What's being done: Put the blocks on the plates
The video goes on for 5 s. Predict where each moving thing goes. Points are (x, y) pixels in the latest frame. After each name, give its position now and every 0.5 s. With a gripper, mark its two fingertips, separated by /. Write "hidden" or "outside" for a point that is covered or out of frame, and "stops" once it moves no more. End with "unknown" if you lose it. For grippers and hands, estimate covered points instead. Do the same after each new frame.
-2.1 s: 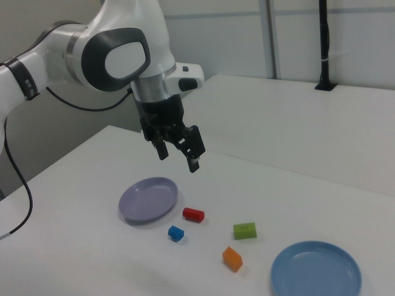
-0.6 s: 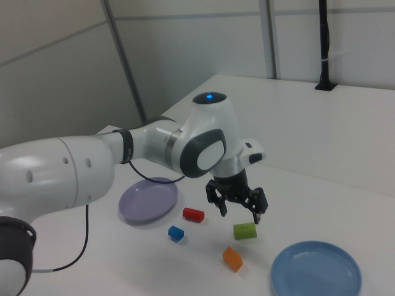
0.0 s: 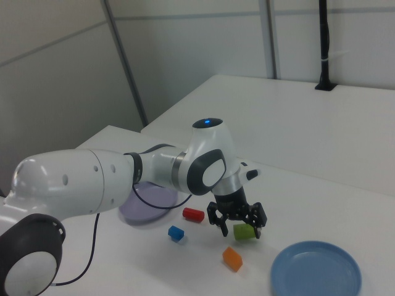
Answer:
green block: (245, 231) (252, 228) (259, 225) (267, 221) (299, 259) (307, 267) stops
gripper: (258, 236)/(228, 235) (261, 228)/(234, 228) (260, 228)/(239, 229) (281, 219)/(258, 216) (319, 260)/(293, 254) (320, 264)/(293, 258) (303, 252)/(269, 241) (261, 253)/(230, 241) (237, 260)/(210, 246) (236, 262)/(215, 249) (244, 261)/(219, 246)

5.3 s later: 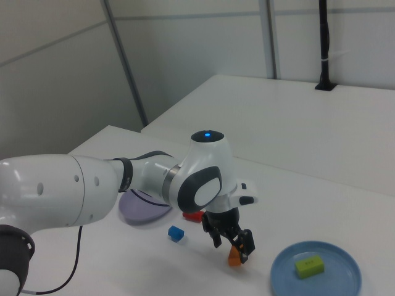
orange block: (236, 255) (236, 255) (251, 263) (277, 277) (296, 285) (299, 284) stops
red block: (193, 215) (193, 215) (193, 215) (193, 215) (193, 215) (193, 215) (193, 215) (193, 215) (193, 215) (189, 212) (179, 203)
gripper: (244, 260)/(220, 246) (249, 262)/(230, 254) (246, 255)/(235, 252) (295, 261)/(283, 256) (306, 292)/(294, 286) (312, 290)/(288, 277) (278, 241)/(247, 229) (227, 219)/(199, 212) (204, 213)/(178, 208) (204, 216)/(179, 212) (205, 221)/(187, 217)

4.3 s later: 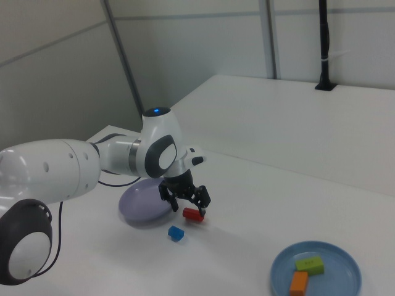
red block: (193, 215) (182, 206) (172, 197) (161, 188) (159, 192) (158, 194) (161, 191) stops
small blue block: (176, 233) (176, 233) (176, 233) (176, 233) (176, 233) (176, 233) (176, 233) (176, 233) (176, 233) (176, 229) (177, 222)
gripper: (203, 215)/(178, 211) (205, 220)/(182, 215) (206, 215)/(189, 211) (173, 193)/(157, 191) (161, 190)/(146, 188) (166, 193)/(149, 191) (172, 185)/(152, 182) (181, 209)/(162, 201) (185, 228)/(164, 220) (185, 235)/(168, 229) (184, 237)/(175, 234)

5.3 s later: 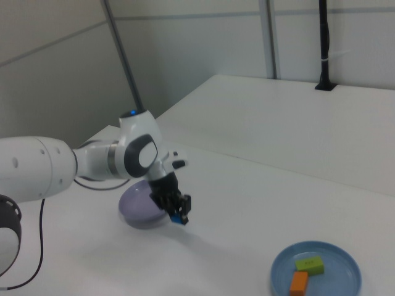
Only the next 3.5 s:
small blue block: (178, 218) (166, 209) (155, 199) (150, 195) (152, 198) stops
gripper: (185, 226)/(176, 223) (157, 191)/(148, 189) (155, 200)/(147, 198) (158, 198)/(144, 195) (163, 196)/(143, 191) (176, 189)/(156, 182) (190, 184)/(166, 171) (193, 176)/(168, 163)

